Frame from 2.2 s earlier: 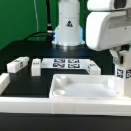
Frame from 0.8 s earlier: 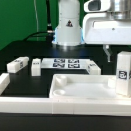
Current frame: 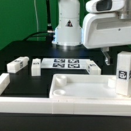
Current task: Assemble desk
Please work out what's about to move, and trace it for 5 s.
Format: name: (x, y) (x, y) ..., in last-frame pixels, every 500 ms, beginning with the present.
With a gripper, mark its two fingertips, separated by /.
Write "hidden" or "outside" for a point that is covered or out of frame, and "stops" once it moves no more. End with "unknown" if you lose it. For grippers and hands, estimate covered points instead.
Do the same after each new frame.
gripper: (113, 64)/outside (115, 65)/outside (119, 66)/outside (122, 65)/(129, 62) (120, 64)/(130, 62) (119, 64)/outside (119, 63)/outside (119, 63)/outside (114, 63)/outside (115, 65)/outside (118, 67)/outside

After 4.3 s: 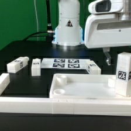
gripper: (114, 64)/outside (117, 67)/outside (119, 67)/outside (123, 66)/(130, 63) (120, 65)/outside (119, 65)/outside (119, 64)/outside (114, 63)/outside (113, 65)/outside (117, 66)/outside (120, 68)/outside

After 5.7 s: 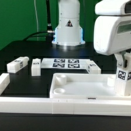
gripper: (124, 67)/(130, 64) (122, 67)/outside (119, 66)/outside (118, 65)/(130, 67) (115, 65)/outside (113, 66)/outside (116, 68)/outside (119, 69)/outside (123, 67)/(130, 64) (121, 67)/(130, 65) (118, 66)/(130, 66)

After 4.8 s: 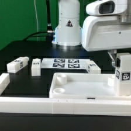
white square desk top: (90, 88) (87, 87) (84, 86) (81, 86) stops
white tagged desk leg: (123, 75) (119, 75) (116, 75) (112, 75) stops
gripper: (119, 66)/(130, 65) (116, 66)/(129, 66) (110, 65)/(122, 67) (103, 64)/(124, 68) (105, 56)/outside (100, 50)/(126, 52) (103, 51)/(129, 52) (102, 55)/(125, 54) (99, 58)/(121, 57) (91, 63)/(111, 62) (88, 63)/(107, 62)

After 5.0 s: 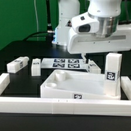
white square desk top: (81, 86) (81, 86) (81, 86) (82, 86) (82, 85) (81, 85) (80, 85) (80, 85) stops
white tagged desk leg: (112, 75) (112, 75) (112, 75) (111, 75) (109, 76) (107, 76) (105, 76) (103, 75) (102, 75) stops
white tagged desk leg: (93, 68) (93, 68) (93, 68) (93, 68) (93, 68) hidden hidden hidden (89, 49) (87, 51) (81, 35)
gripper: (88, 63)/(107, 62) (89, 64)/(108, 62) (89, 66)/(106, 64) (89, 66)/(106, 63) (88, 66)/(105, 63) (87, 69)/(104, 66) (90, 70)/(101, 68) (91, 67)/(99, 66) (86, 48)/(94, 47) (85, 49)/(93, 48) (77, 34)/(87, 33)

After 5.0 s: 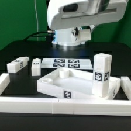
white square desk top: (79, 85) (79, 85) (79, 85) (79, 85) (79, 85) (79, 85) (79, 85) (79, 84) (79, 84) (76, 84) (74, 84)
white tagged desk leg: (102, 75) (102, 75) (102, 75) (102, 75) (102, 75) (102, 75) (102, 75) (101, 75) (101, 75) (101, 74) (100, 73)
white tagged desk leg: (81, 35) (79, 38) (74, 41) (67, 44) (56, 46) (50, 51) (46, 56) (46, 59) (47, 62) (47, 64) (46, 64)
gripper: (77, 34)/(87, 33) (75, 38)/(85, 36) (68, 34)/(79, 32) (59, 34)/(71, 33) (50, 35)/(61, 35) (45, 40)/(56, 40) (40, 46)/(51, 46) (43, 48)/(53, 49) (44, 51)/(55, 52) (42, 53)/(52, 54) (36, 53)/(57, 55)

